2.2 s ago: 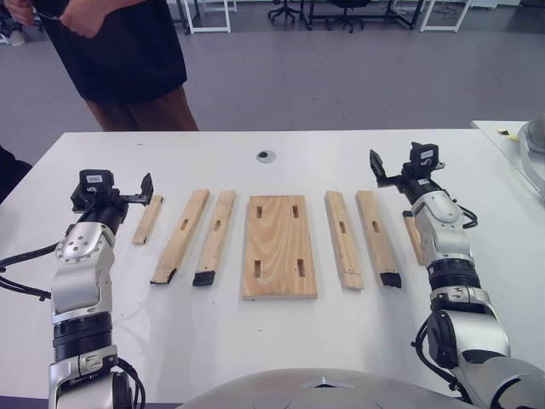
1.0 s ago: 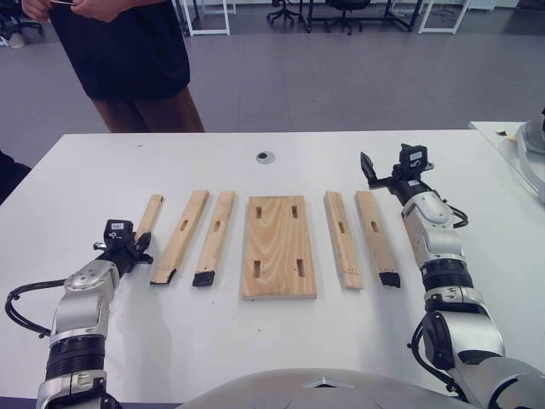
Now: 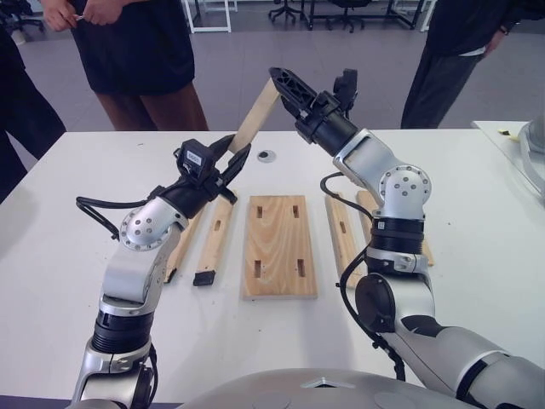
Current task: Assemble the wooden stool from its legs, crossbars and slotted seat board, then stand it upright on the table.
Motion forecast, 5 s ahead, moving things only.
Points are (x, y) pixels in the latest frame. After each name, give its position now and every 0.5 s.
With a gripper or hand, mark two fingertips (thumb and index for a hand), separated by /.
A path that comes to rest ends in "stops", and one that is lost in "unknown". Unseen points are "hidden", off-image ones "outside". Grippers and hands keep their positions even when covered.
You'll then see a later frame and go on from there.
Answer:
short wooden crossbar: (255, 116) (292, 146) (329, 176) (358, 200) (357, 203) (355, 205) (355, 207) (356, 206) (339, 175) (303, 131) (272, 140)
plain wooden leg: (343, 239) (343, 239) (343, 239) (343, 239) (346, 238) (348, 236) (349, 235) (349, 234) (326, 196) (273, 140) (237, 148)
left gripper: (235, 134)/(251, 144) (216, 138)/(236, 148) (196, 142)/(221, 151) (180, 146)/(209, 154) (180, 146)/(208, 155) (179, 146)/(207, 155) (179, 146)/(207, 155) (180, 147)/(208, 156) (192, 137)/(215, 141) (211, 116)/(225, 108) (201, 110)/(211, 100)
right gripper: (270, 69)/(280, 79) (305, 106)/(316, 114) (340, 144)/(351, 149) (367, 175)/(379, 178) (362, 181)/(376, 183) (357, 186)/(372, 189) (348, 205)/(368, 203) (337, 238)/(365, 229) (327, 213)/(349, 203) (283, 171)/(303, 155) (261, 182)/(279, 161)
hand on the left: (76, 17)/(73, 27) (82, 16)/(80, 30) (89, 14)/(86, 33) (94, 12)/(91, 34) (91, 17)/(90, 37) (89, 22)/(88, 40) (89, 30)/(87, 44) (93, 39)/(85, 46) (70, 17)/(75, 31) (55, 15)/(67, 29) (74, 23)/(77, 36)
hand on the right: (84, 14)/(88, 21) (86, 9)/(90, 17) (87, 5)/(92, 13) (87, 1)/(92, 9) (84, 2)/(89, 10) (80, 2)/(85, 12) (87, 2)/(91, 12) (101, 4)/(108, 12) (61, 10)/(72, 19) (36, 5)/(44, 16) (51, 5)/(58, 16)

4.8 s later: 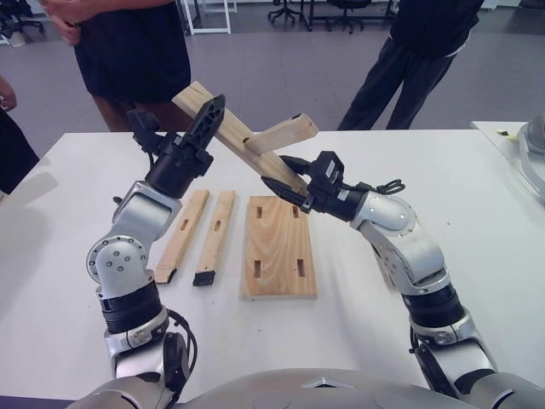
short wooden crossbar: (281, 135) (259, 149) (248, 194) (244, 217) (252, 225) (267, 235) (285, 246) (313, 256) (303, 261) stops
plain wooden leg: (244, 142) (227, 156) (212, 206) (205, 231) (210, 232) (220, 234) (235, 236) (264, 236) (254, 234) stops
slotted wooden seat board: (278, 246) (278, 246) (278, 246) (278, 246) (280, 248) (284, 252) (292, 257) (317, 266) (312, 263) stops
left gripper: (213, 106)/(223, 95) (184, 116)/(193, 107) (171, 172)/(180, 162) (167, 200)/(175, 189) (175, 202)/(187, 191) (189, 206)/(208, 194) (208, 208)/(232, 197) (239, 203)/(265, 196) (218, 135)/(259, 137) (168, 178)/(204, 174) (199, 249)/(229, 245)
right gripper: (261, 176)/(280, 156) (263, 191)/(277, 169) (297, 220)/(314, 197) (313, 229)/(331, 206) (316, 222)/(336, 199) (323, 214)/(344, 191) (327, 209)/(349, 187) (320, 218)/(340, 197) (315, 215)/(336, 193) (314, 203)/(335, 183) (323, 205)/(341, 180)
hand on the left: (74, 26)/(77, 39) (75, 19)/(77, 31) (69, 17)/(74, 30) (68, 20)/(75, 35) (70, 22)/(78, 37) (71, 21)/(80, 37) (68, 18)/(76, 34) (48, 6)/(51, 23) (24, 3)/(24, 19) (72, 14)/(77, 32) (78, 26)/(79, 42)
hand on the right: (46, 6)/(54, 17) (57, 4)/(64, 15) (64, 2)/(56, 9) (73, 2)/(53, 6) (78, 5)/(58, 10) (79, 9)/(62, 17) (78, 12)/(62, 22) (66, 11)/(46, 23) (31, 11)/(14, 16) (80, 10)/(64, 18) (73, 29)/(85, 47)

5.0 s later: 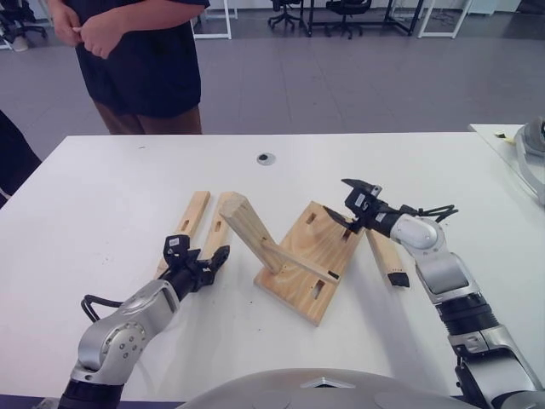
short wooden crossbar: (301, 262) (301, 262) (291, 241) (289, 235) (286, 229) (284, 223) (284, 223) (280, 223) (276, 222) (280, 217) (284, 213)
plain wooden leg: (252, 233) (252, 233) (239, 230) (239, 230) (238, 229) (238, 229) (238, 229) (234, 229) (231, 226) (236, 222) (240, 219)
wooden leg with black tip: (215, 238) (209, 234) (191, 157) (214, 132) (237, 107) (261, 83) (321, 122) (363, 191) (352, 196) (339, 192) (334, 191)
slotted wooden seat board: (311, 262) (311, 262) (290, 242) (284, 238) (278, 233) (272, 229) (272, 229) (270, 230) (266, 229) (268, 227) (270, 224)
left gripper: (199, 249)/(229, 245) (193, 250)/(216, 248) (175, 185)/(201, 181) (190, 160)/(216, 164) (206, 135)/(232, 147) (221, 110)/(247, 130) (196, 99)/(235, 124) (185, 99)/(236, 124) (206, 121)/(250, 145) (198, 108)/(244, 132) (198, 111)/(242, 132)
right gripper: (323, 205)/(341, 180) (364, 233)/(372, 202) (319, 238)/(328, 206) (307, 164)/(318, 145) (295, 91)/(309, 85) (283, 17)/(300, 24) (336, 73)/(354, 79) (375, 155)/(393, 162) (364, 160)/(382, 166) (346, 155)/(364, 162) (337, 154)/(356, 162)
hand on the right: (73, 29)/(85, 47) (0, 47)/(2, 60) (53, 166)/(40, 181) outside outside outside outside outside outside outside outside

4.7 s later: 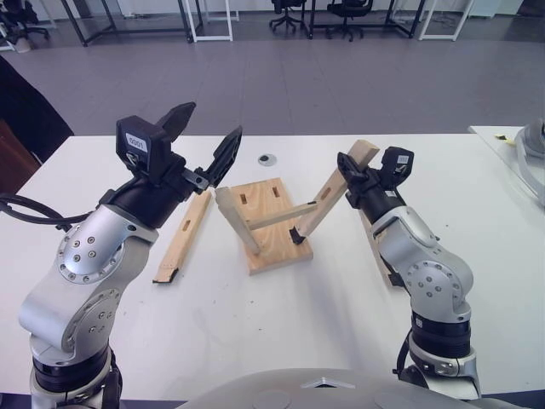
short wooden crossbar: (282, 216) (285, 212) (284, 205) (280, 198) (279, 197) (279, 198) (281, 199) (298, 201) (307, 207) (304, 213) (304, 214)
plain wooden leg: (238, 221) (242, 218) (242, 212) (239, 205) (239, 205) (240, 203) (240, 201) (256, 207) (263, 214) (260, 217) (259, 217)
wooden leg with black tip: (334, 191) (334, 190) (329, 190) (321, 189) (320, 186) (322, 184) (325, 185) (340, 183) (349, 188) (348, 196) (348, 197)
slotted wooden seat board: (268, 226) (271, 223) (271, 222) (269, 221) (269, 220) (270, 218) (272, 218) (287, 219) (293, 224) (289, 228) (289, 228)
left gripper: (195, 102)/(241, 126) (200, 116)/(243, 136) (202, 122)/(243, 139) (203, 122)/(243, 137) (208, 122)/(247, 138) (216, 132)/(254, 147) (218, 132)/(253, 145) (199, 115)/(239, 129) (195, 99)/(239, 117) (219, 94)/(264, 117) (230, 110)/(271, 136)
right gripper: (339, 153)/(357, 160) (335, 156)/(356, 163) (328, 157)/(350, 164) (319, 156)/(341, 162) (314, 158)/(337, 162) (309, 172)/(333, 170) (308, 174)/(332, 169) (322, 146)/(343, 138) (334, 137)/(352, 129) (335, 158)/(352, 151) (338, 160)/(355, 154)

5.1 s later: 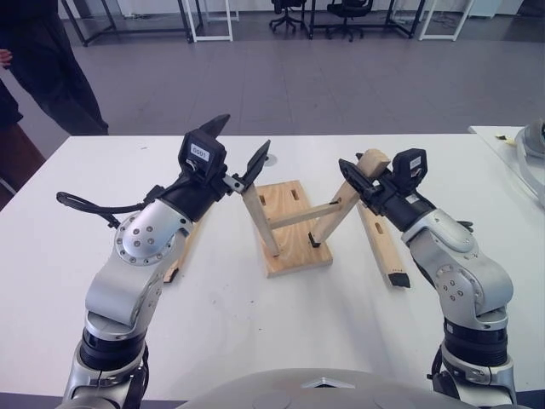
short wooden crossbar: (304, 215) (301, 209) (298, 218) (294, 227) (305, 230) (295, 228) (295, 228) (284, 233) (274, 238) (270, 239) (268, 239)
plain wooden leg: (259, 217) (257, 211) (256, 226) (256, 240) (280, 245) (259, 244) (259, 244) (241, 231) (228, 222) (224, 222) (222, 222)
wooden leg with black tip: (348, 198) (347, 197) (341, 198) (334, 199) (336, 200) (328, 202) (328, 202) (326, 222) (322, 239) (317, 241) (315, 241)
slotted wooden seat board: (289, 228) (289, 228) (283, 233) (278, 238) (274, 245) (267, 242) (267, 242) (277, 241) stops
left gripper: (230, 114)/(270, 140) (221, 107)/(260, 131) (234, 122)/(269, 146) (246, 137)/(279, 162) (240, 135)/(272, 158) (223, 141)/(256, 159) (207, 212)/(237, 229) (212, 230)/(238, 247) (188, 199)/(214, 216) (188, 149)/(220, 163) (222, 113)/(257, 128)
right gripper: (339, 159)/(357, 153) (334, 165)/(352, 158) (323, 178)/(339, 165) (312, 190)/(327, 173) (319, 194)/(338, 181) (307, 187)/(334, 177) (330, 202)/(350, 187) (322, 253)/(332, 229) (318, 233)/(329, 209) (295, 189)/(310, 166) (261, 171)/(277, 145)
hand on the left: (10, 55)/(9, 65) outside outside outside (83, 55)/(89, 63) (38, 41)/(41, 49) outside outside outside outside outside
hand on the right: outside outside outside (77, 93)/(86, 96) (173, 55)/(175, 61) (102, 32)/(107, 37) outside outside outside outside outside

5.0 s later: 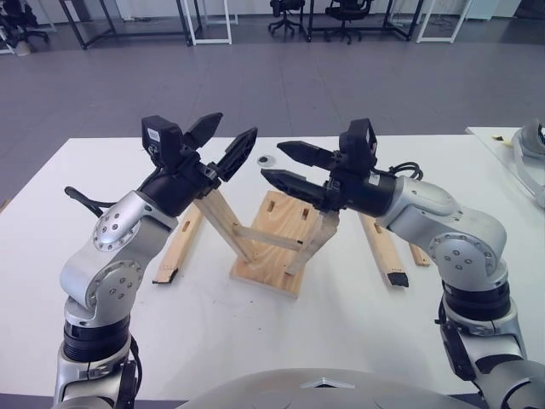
short wooden crossbar: (268, 239) (270, 239) (286, 239) (289, 238) (244, 231) (198, 223) (212, 216) (226, 209) (243, 202) (261, 187) (271, 171)
plain wooden leg: (222, 222) (223, 221) (239, 225) (245, 226) (215, 209) (186, 193) (210, 186) (235, 179) (261, 173) (290, 168) (305, 163)
wooden leg with black tip: (315, 241) (317, 241) (334, 237) (335, 236) (267, 247) (198, 258) (202, 245) (206, 233) (214, 221) (227, 193) (235, 166)
slotted wooden seat board: (278, 243) (280, 242) (289, 242) (292, 242) (272, 247) (253, 252) (263, 254) (272, 256) (285, 258) (289, 256) (275, 243)
left gripper: (222, 113)/(257, 128) (188, 201)/(209, 217) (217, 231)/(238, 251) (236, 252)/(257, 275) (217, 236)/(241, 254) (198, 219)/(224, 233) (191, 204)/(215, 223) (185, 189)/(207, 213) (179, 196)/(202, 220) (227, 224)/(244, 245) (226, 194)/(246, 212)
right gripper: (261, 171)/(277, 145) (318, 192)/(336, 175) (309, 189)/(321, 173) (304, 194)/(310, 178) (316, 226)/(317, 206) (328, 257)/(323, 234) (335, 241)/(333, 218) (342, 224)/(343, 201) (336, 210)/(341, 187) (327, 248)/(323, 225) (335, 208)/(345, 187)

